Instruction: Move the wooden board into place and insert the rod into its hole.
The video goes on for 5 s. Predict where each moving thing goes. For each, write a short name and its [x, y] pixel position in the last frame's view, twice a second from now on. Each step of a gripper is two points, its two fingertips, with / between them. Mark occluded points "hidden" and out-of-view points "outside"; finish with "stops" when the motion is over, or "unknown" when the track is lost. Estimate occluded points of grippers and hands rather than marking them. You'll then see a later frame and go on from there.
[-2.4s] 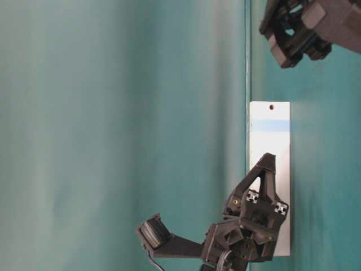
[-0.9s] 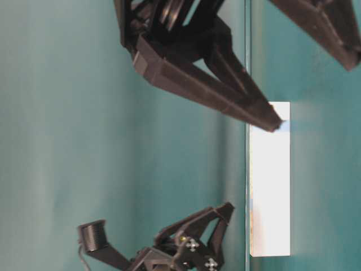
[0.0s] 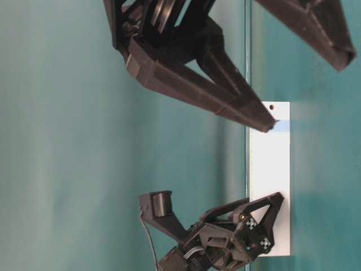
white wooden board: [270, 178] [270, 178] [267, 178] [256, 146] [271, 101] [308, 54] [332, 29] [341, 17] [342, 15] stops
left gripper: [270, 127]/[347, 64] [280, 119]/[356, 56] [248, 121]/[319, 58] [186, 133]/[237, 76] [133, 139]/[167, 86] [97, 139]/[120, 87] [83, 139]/[103, 87] [82, 139]/[102, 87] [83, 138]/[103, 87] stops
right gripper: [280, 195]/[248, 200] [288, 192]/[248, 199] [283, 190]/[248, 199] [276, 160]/[239, 170] [295, 112]/[255, 126] [333, 49]/[290, 68] [356, 9]/[314, 29] [360, 0]/[323, 3] [360, 0]/[325, 1] [360, 0]/[327, 4] [360, 34]/[332, 54]

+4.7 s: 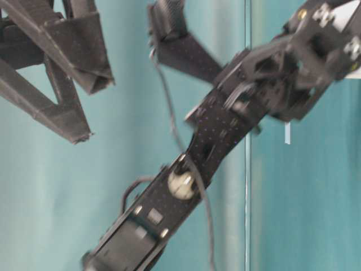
left gripper: [83, 139]/[103, 87] [88, 138]/[107, 86] [177, 145]/[201, 102] [360, 167]/[360, 138] outside outside outside outside outside outside outside
right gripper: [360, 0]/[327, 6] [360, 54]/[335, 81] [360, 52]/[333, 79] [360, 52]/[333, 77] [360, 55]/[336, 77] stops

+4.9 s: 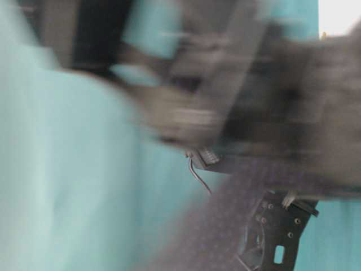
short wooden rod: hidden [320, 183] [195, 205] [152, 171] [165, 74] [185, 43] [205, 14] [254, 35] [288, 41] [308, 42] [313, 39]
left gripper: outside [310, 207]/[320, 217] [185, 227]/[187, 234] [138, 189]/[137, 193] [149, 93]/[155, 88] [168, 58]/[174, 54] [187, 24]/[194, 21] [236, 46]/[243, 42] [270, 54]/[278, 50] [290, 56]/[298, 52] [296, 54]/[305, 49]

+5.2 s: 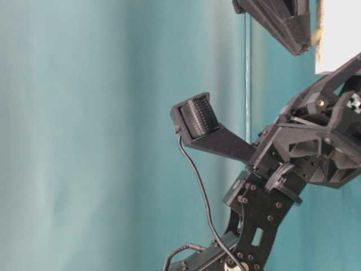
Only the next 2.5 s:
left gripper: [298, 54]/[307, 49] [298, 46]/[307, 41] [306, 41]/[316, 35] [309, 41]/[318, 35] [307, 43]/[326, 31] [275, 37]/[295, 21]

